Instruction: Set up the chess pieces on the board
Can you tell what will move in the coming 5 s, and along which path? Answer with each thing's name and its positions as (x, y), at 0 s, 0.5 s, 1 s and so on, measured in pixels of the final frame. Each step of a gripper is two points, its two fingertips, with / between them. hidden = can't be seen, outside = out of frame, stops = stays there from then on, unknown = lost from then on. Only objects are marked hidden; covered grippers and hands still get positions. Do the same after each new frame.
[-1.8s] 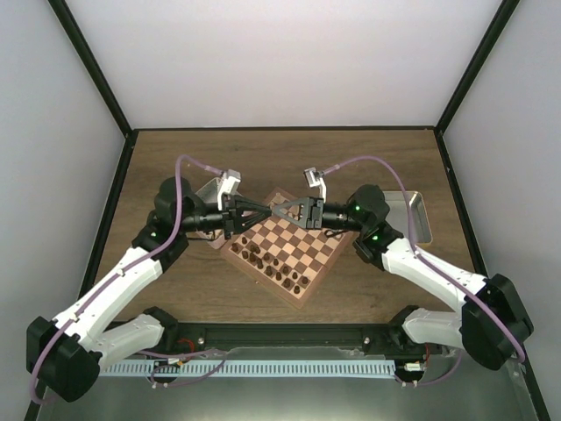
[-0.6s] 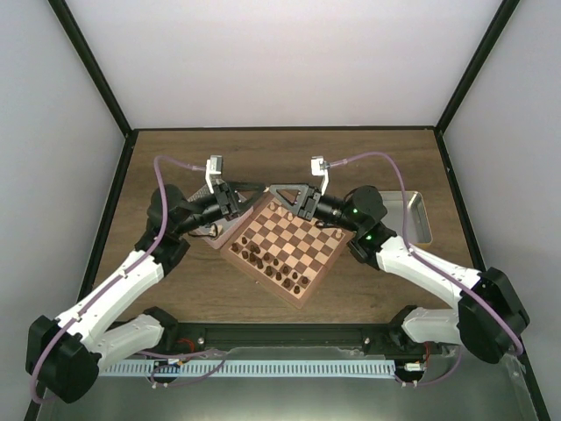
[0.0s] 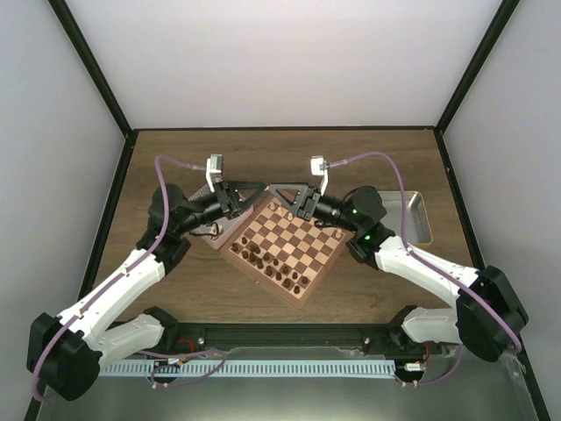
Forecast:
light wooden chess piece: (267, 188) (269, 195) (302, 210) hidden hidden hidden hidden (303, 214) stops
left gripper: (266, 184)/(266, 189) (266, 190)/(266, 195) (298, 211)/(296, 215) (310, 215)/(306, 219) (312, 216)/(308, 220) (313, 217)/(309, 220) (310, 215)/(306, 219) (287, 208)/(282, 210) (224, 226)/(217, 225) (219, 230)/(212, 230) (219, 230)/(212, 230)
right gripper: (269, 186)/(270, 189) (294, 191)/(295, 196) (342, 223)/(340, 235) (354, 227)/(350, 243) (355, 228)/(351, 245) (355, 229)/(352, 246) (354, 228)/(350, 245) (345, 226)/(343, 242) (331, 210)/(329, 225) (326, 210)/(324, 225) (325, 210)/(323, 225)

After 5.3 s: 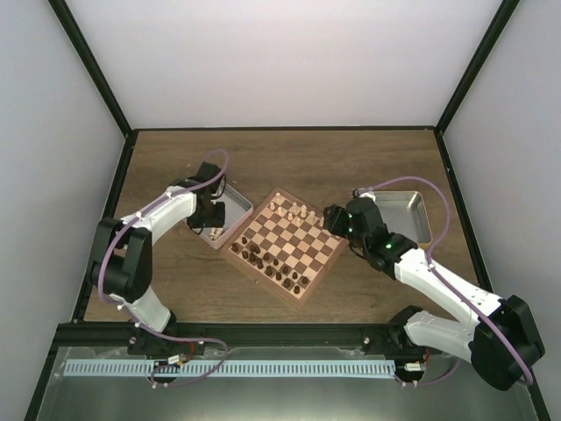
light wooden chess piece: (216, 234) (211, 241) (211, 239) (215, 229) (219, 217) (218, 207) (209, 199) (209, 196) (211, 194) (230, 195) (248, 196)
light wooden chess piece: (218, 229) hidden (212, 236) (216, 228) (220, 217) (219, 208) (209, 203) (209, 209) (212, 227) stops
left gripper: (217, 228)/(210, 228) (215, 239)/(208, 239) (215, 235)/(208, 235) (218, 224)/(213, 226) (222, 212)/(218, 215) (221, 200)/(217, 204) (211, 190)/(208, 195) (213, 188)/(210, 193) (215, 187)/(212, 192) (233, 191)/(233, 196) (252, 196)/(254, 201)
right gripper: (325, 210)/(323, 225) (327, 208)/(325, 223) (327, 208)/(325, 223) (314, 208)/(313, 221) (297, 209)/(298, 218) (269, 206)/(271, 212) (223, 198)/(224, 201) (214, 200)/(215, 204) (216, 203)/(218, 206) (235, 198)/(237, 202) (254, 194)/(256, 198)

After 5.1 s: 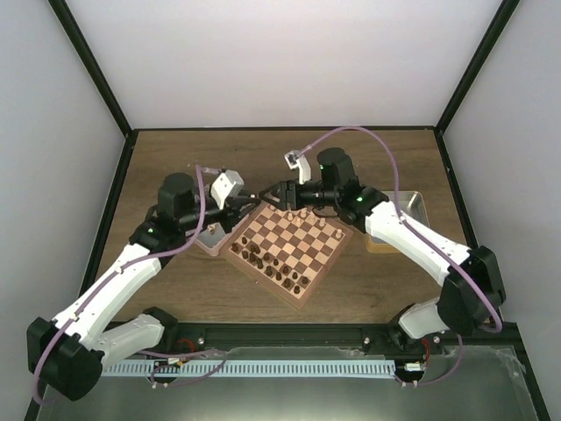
left gripper: (257, 197)/(259, 202) (259, 192)/(261, 197) (261, 189)/(263, 193) (262, 189)/(264, 193) (265, 204)/(268, 208) (277, 216)/(279, 221) (278, 220)/(277, 225) (276, 222)/(274, 227) (275, 224)/(271, 230) stops
right gripper: (259, 193)/(261, 197) (259, 190)/(262, 194) (259, 189)/(261, 193) (260, 188)/(263, 193) (279, 195)/(282, 202) (301, 199)/(304, 212) (302, 198)/(305, 212) (301, 199)/(304, 212) (302, 201)/(305, 214) (305, 204)/(309, 218) (306, 205)/(310, 219)

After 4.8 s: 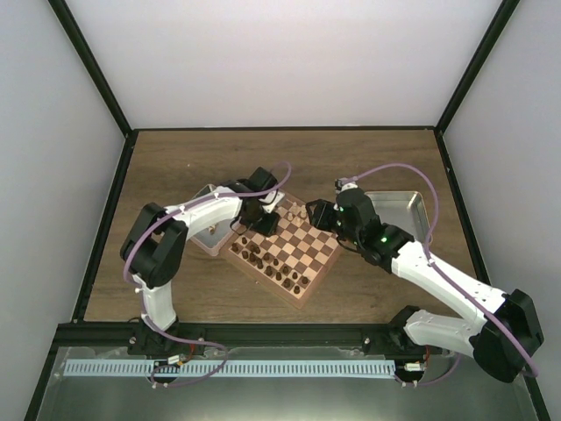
light wooden chess piece: hidden hidden (280, 198) (280, 180) (280, 172) (279, 173) (286, 199) (294, 225) hidden hidden hidden
left gripper: (276, 227)/(272, 232) (277, 226)/(273, 232) (280, 202)/(277, 208) (281, 169)/(279, 176) (280, 162)/(277, 169) (280, 163)/(276, 172) (263, 172)/(259, 188) (244, 188)/(240, 209) (242, 197)/(238, 220) stops
right gripper: (306, 204)/(309, 218) (305, 207)/(309, 220) (294, 207)/(298, 215) (285, 185)/(285, 191) (283, 176)/(280, 181) (281, 175)/(279, 179) (288, 201)/(287, 205) (303, 239)/(305, 244) (310, 251)/(315, 257) (309, 247)/(314, 253) (308, 242)/(313, 247)

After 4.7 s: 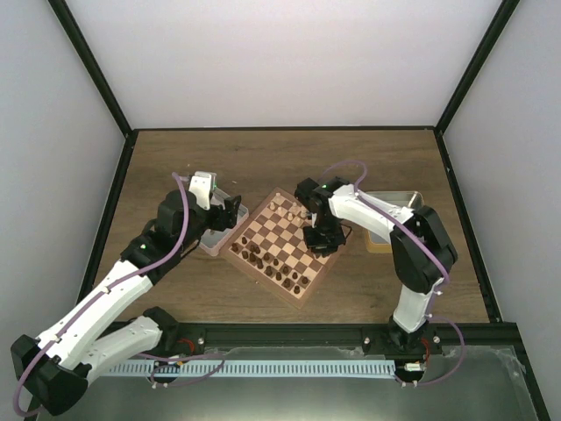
left gripper: (240, 196)/(236, 220) (240, 196)/(236, 220) (240, 196)/(236, 220) (240, 196)/(236, 220) (240, 197)/(236, 220) (240, 197)/(236, 220) (231, 207)/(226, 223) (220, 220)/(213, 226) (217, 231)/(209, 234) stops
right gripper: (309, 245)/(314, 251) (307, 240)/(312, 246) (308, 240)/(313, 245) (312, 236)/(317, 240) (314, 232)/(319, 236) (316, 228)/(320, 233) (315, 222)/(319, 228) (315, 215)/(317, 222) (313, 213)/(316, 222) (311, 211)/(314, 221) (309, 210)/(313, 219)

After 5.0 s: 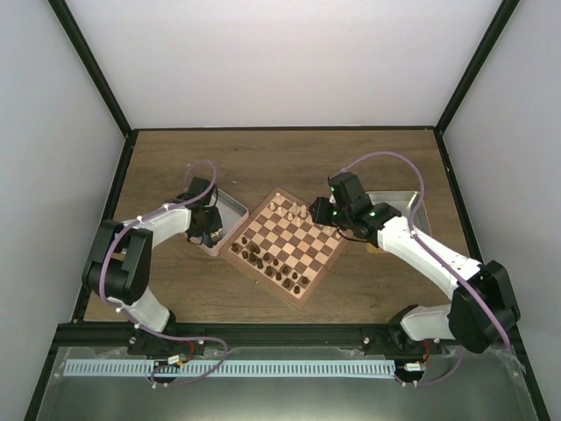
light wooden chess piece: (216, 234) (216, 236) (217, 231) (219, 225) (222, 218) (252, 204) (275, 200) (280, 198) (282, 202) (285, 206) hidden
left gripper: (217, 232)/(211, 236) (217, 234)/(211, 238) (218, 227)/(213, 230) (218, 219)/(214, 223) (219, 210)/(217, 215) (252, 196)/(250, 202) (276, 189)/(274, 196) (282, 189)/(279, 195) (285, 194)/(282, 199) (287, 200)/(284, 205) (288, 204)/(285, 208)
right gripper: (309, 210)/(313, 219) (309, 210)/(312, 220) (303, 210)/(307, 219) (297, 210)/(301, 218) (290, 210)/(295, 217) (285, 209)/(289, 215) (282, 207)/(284, 212) (277, 202)/(279, 207) (279, 204)/(280, 209) (283, 207)/(282, 212) (284, 209)/(283, 215)

